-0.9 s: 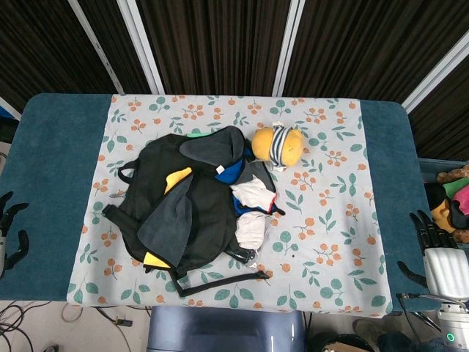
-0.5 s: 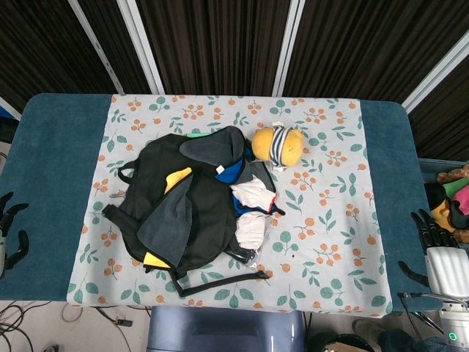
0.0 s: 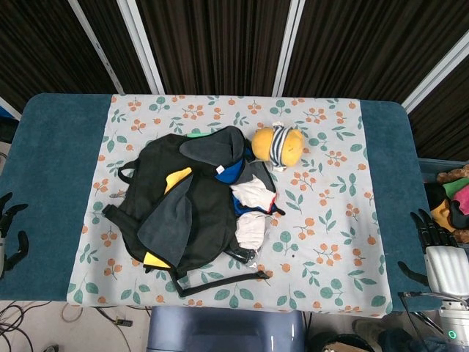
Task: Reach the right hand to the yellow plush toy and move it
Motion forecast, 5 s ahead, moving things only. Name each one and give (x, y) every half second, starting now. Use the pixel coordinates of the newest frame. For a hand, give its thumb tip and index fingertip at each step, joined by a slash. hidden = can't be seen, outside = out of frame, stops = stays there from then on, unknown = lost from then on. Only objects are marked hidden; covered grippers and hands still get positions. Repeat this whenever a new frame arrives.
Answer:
yellow plush toy with striped shirt: (277, 146) (277, 146) (277, 146) (277, 146) (277, 146) (277, 146) (277, 145) (280, 142) (277, 139) (297, 123) (309, 114)
left robot hand: (21, 232)/(28, 205) (21, 231)/(27, 205) (18, 230)/(23, 204) (16, 231)/(21, 205) stops
right robot hand: (399, 263)/(411, 213) (369, 220)/(373, 168) (328, 181)/(325, 127) (308, 164)/(303, 113) (297, 169)/(291, 122) (288, 167)/(284, 128) (284, 163)/(279, 133) (289, 157)/(286, 127) (290, 155)/(289, 123) (315, 147)/(320, 109) (330, 142)/(339, 101)

